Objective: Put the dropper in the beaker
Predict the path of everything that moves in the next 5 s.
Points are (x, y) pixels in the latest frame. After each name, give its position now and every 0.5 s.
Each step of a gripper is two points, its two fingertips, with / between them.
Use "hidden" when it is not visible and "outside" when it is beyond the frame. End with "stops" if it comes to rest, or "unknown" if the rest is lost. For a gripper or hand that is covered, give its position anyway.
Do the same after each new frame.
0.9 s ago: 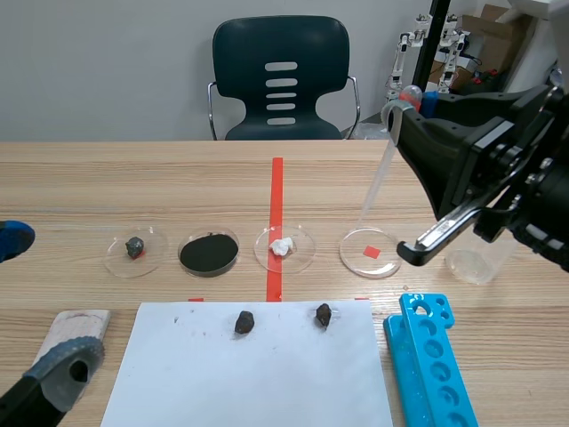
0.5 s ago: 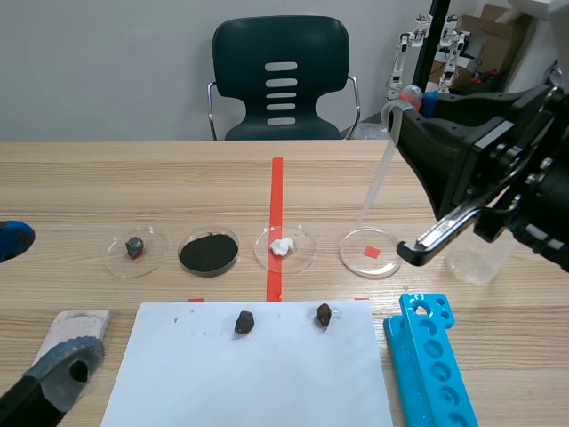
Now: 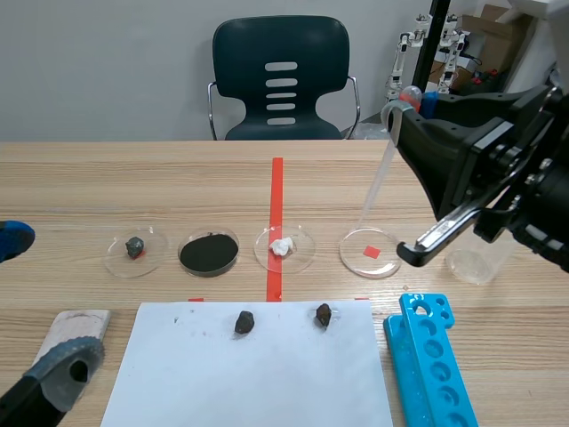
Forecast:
clear plastic dropper with red band: (389, 152) (389, 152) (389, 152) (468, 148) (541, 155) (567, 155) (565, 147) (519, 153) (497, 189) (474, 228) (474, 231)
right gripper: (416, 102)/(391, 109) (416, 102)/(391, 109) (417, 102)/(392, 109) (502, 99)/(475, 107) outside outside outside (549, 116)/(528, 120) (521, 156)/(503, 161) (513, 171)/(482, 180) (527, 166)/(466, 184)

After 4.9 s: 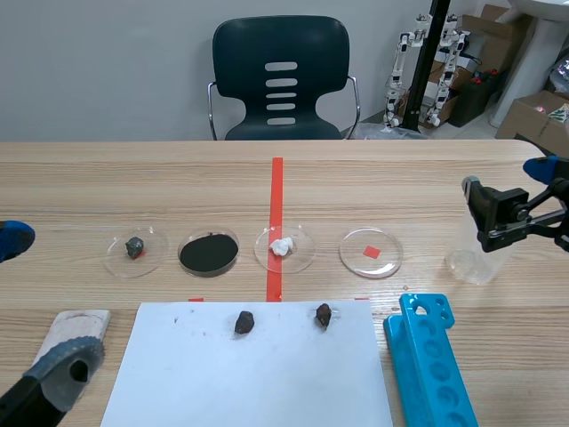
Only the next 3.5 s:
right gripper: (525, 166)/(469, 183) (535, 164)/(458, 186) stops

